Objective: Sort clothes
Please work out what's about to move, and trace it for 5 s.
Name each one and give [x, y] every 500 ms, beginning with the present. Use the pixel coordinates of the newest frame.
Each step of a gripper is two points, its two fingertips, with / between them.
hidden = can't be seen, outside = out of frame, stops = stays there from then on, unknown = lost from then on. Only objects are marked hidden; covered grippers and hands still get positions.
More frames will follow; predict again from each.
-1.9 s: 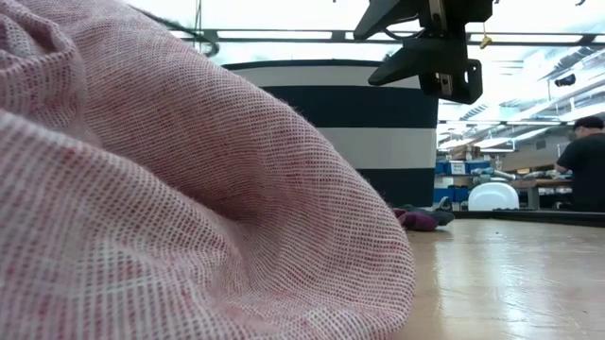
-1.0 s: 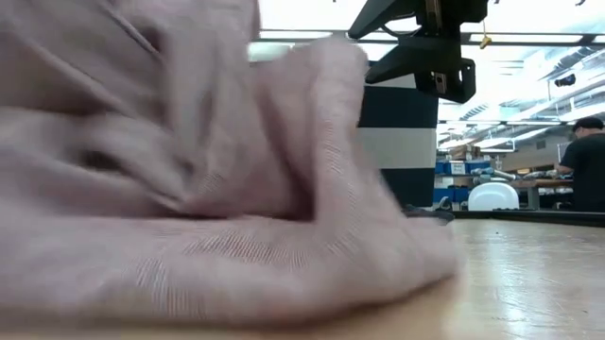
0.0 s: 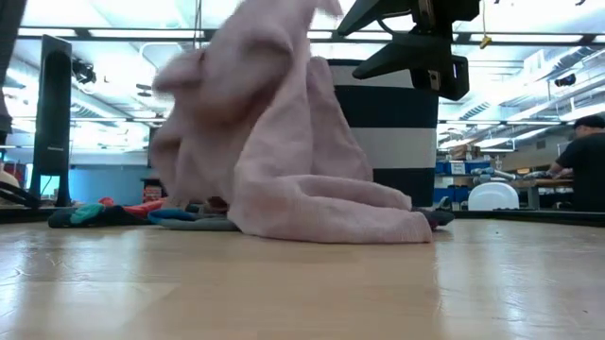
pink woven shirt: [279, 142] [278, 147] [276, 153] [276, 154] [276, 154] [276, 154] [276, 154] [276, 154] [279, 153] [285, 139] [286, 130]
left gripper: outside outside [307, 77]/[326, 76] outside outside outside [135, 137]/[148, 123] [128, 178]/[143, 168] [216, 189]/[227, 175] [258, 89]/[267, 81] [287, 17]/[295, 15]
right gripper: [337, 33]/[353, 76] [345, 30]/[359, 73] [352, 26]/[365, 71] [347, 31]/[361, 75] [343, 36]/[358, 79] [351, 30]/[368, 76] [358, 25]/[379, 73] [357, 25]/[379, 74] [370, 12]/[389, 65] stops

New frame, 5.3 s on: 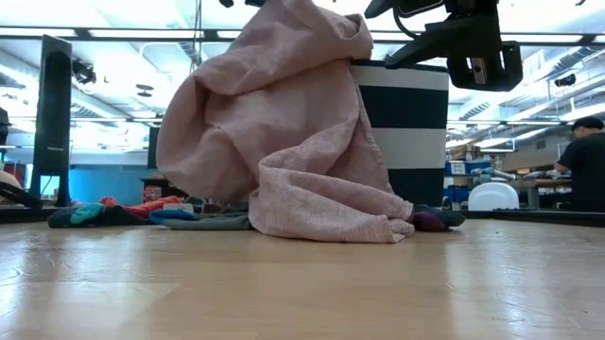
pink woven shirt: [282, 130] [278, 146] [279, 150] [281, 153] [285, 156] [312, 158] [321, 154] [327, 148] [334, 142] [339, 138] [340, 141]
grey and blue socks: [224, 215] [224, 215] [224, 215] [224, 215] [224, 215] [251, 216] [267, 217] stops
dark grey and purple socks: [433, 218] [433, 218] [433, 218] [433, 218] [433, 218] [447, 218] [460, 218] stops
left gripper: [293, 0]/[300, 0] outside outside [175, 110]/[184, 94] [208, 154]/[219, 144] [250, 206]/[261, 196] [282, 81]/[290, 77] [299, 65]/[306, 62] [315, 49]/[323, 46] [328, 44]/[335, 42] [323, 74]/[334, 71]
right gripper: [365, 15]/[385, 66] [360, 17]/[380, 66] [356, 17]/[376, 66] [352, 16]/[373, 65] [355, 8]/[376, 60] [367, 0]/[387, 48] [360, 0]/[379, 53] [355, 0]/[373, 51] [350, 0]/[367, 50] stops

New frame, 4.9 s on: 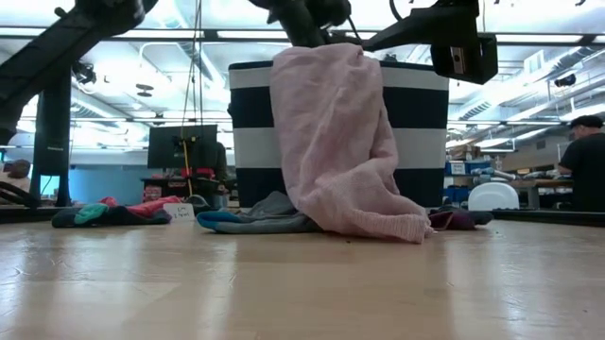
pink woven shirt: [340, 141] [340, 141] [340, 141] [340, 141] [340, 141] [340, 141] [337, 141] [323, 144] [330, 134] [357, 89] [355, 49]
grey and blue socks: [267, 217] [267, 217] [267, 217] [267, 217] [267, 217] [267, 217] [267, 217] [240, 217] [233, 216] stops
maroon garment with tag: [374, 214] [374, 214] [374, 214] [374, 214] [374, 214] [374, 214] [374, 214] [349, 214] stops
left gripper: [323, 76]/[331, 74] [321, 66]/[348, 62] [285, 42]/[343, 41] outside outside [121, 49]/[140, 43] [132, 45]/[153, 38] [140, 42]/[164, 36] [142, 33]/[168, 25] [146, 27]/[173, 18] [151, 24]/[179, 16]
right gripper: [346, 0]/[362, 48] [347, 0]/[364, 49] [350, 2]/[367, 53] [353, 15]/[370, 60] [363, 39]/[380, 72] [380, 111]/[399, 129] [358, 155]/[396, 171] [321, 188]/[361, 198] [342, 127]/[354, 129] [363, 16]/[372, 18] outside

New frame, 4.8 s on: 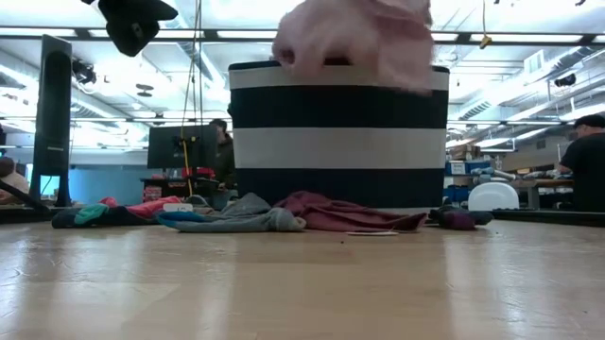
pink woven shirt: [355, 45] [355, 55] [355, 65] [358, 76] [361, 82] [361, 82] [361, 82] [361, 88] hidden hidden [361, 98]
left gripper: [149, 23]/[177, 14] [153, 26]/[182, 19] [156, 28]/[186, 23] [155, 29]/[185, 24] [154, 29]/[183, 24] [153, 27]/[181, 22] [153, 24]/[181, 17] [152, 21]/[181, 12] [149, 19]/[177, 10] [148, 19]/[175, 12] [140, 19]/[164, 12]
right gripper: outside outside [364, 53]/[372, 55] [349, 94]/[358, 96] [346, 110]/[360, 112] [366, 82]/[386, 85] [348, 58]/[371, 64] [326, 70]/[346, 77] [329, 123]/[346, 127] [344, 93]/[364, 97] [354, 76]/[374, 79]

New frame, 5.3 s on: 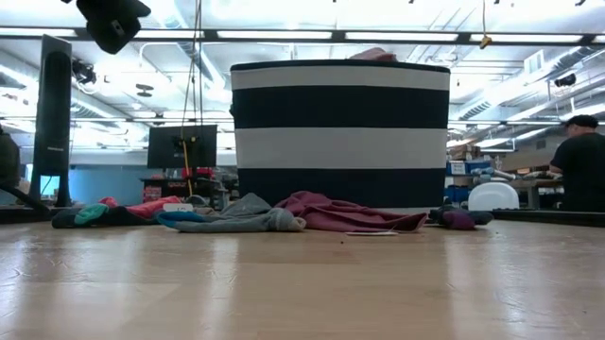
maroon garment with tag: [346, 214] [346, 214] [346, 214] [346, 214] [352, 213] [366, 172] [375, 74] [362, 17] [359, 13] hidden hidden
left gripper: [129, 18]/[150, 11] [112, 21]/[132, 15] [116, 21]/[137, 16] [114, 21]/[135, 14] [111, 16]/[132, 9] [113, 12]/[134, 5] outside outside outside outside outside
right gripper: outside [343, 0]/[368, 3] [332, 113]/[357, 114] [320, 193]/[348, 192] [331, 220]/[351, 217] [358, 166]/[366, 165] [384, 43]/[392, 43] outside outside [337, 104]/[348, 106] [328, 122]/[348, 125]

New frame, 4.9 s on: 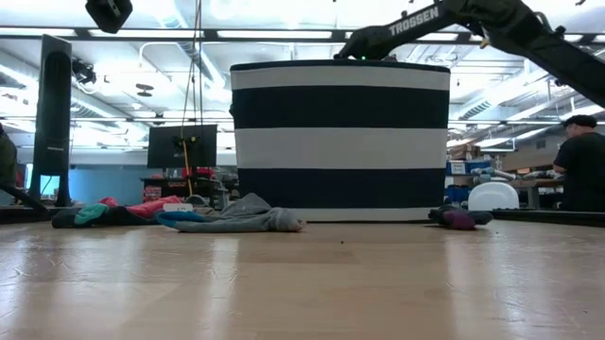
dark grey and purple socks: [460, 218] [460, 218] [460, 218] [460, 218] [460, 218] [461, 217] [465, 211] hidden hidden [371, 23] hidden
right gripper: [326, 127]/[345, 130] [335, 99]/[358, 104] [385, 25]/[402, 36] [412, 81]/[434, 90] [440, 137]/[466, 144] [459, 195]/[482, 196] [461, 208]/[474, 209] outside outside [361, 30]/[369, 32] [335, 93]/[346, 96]

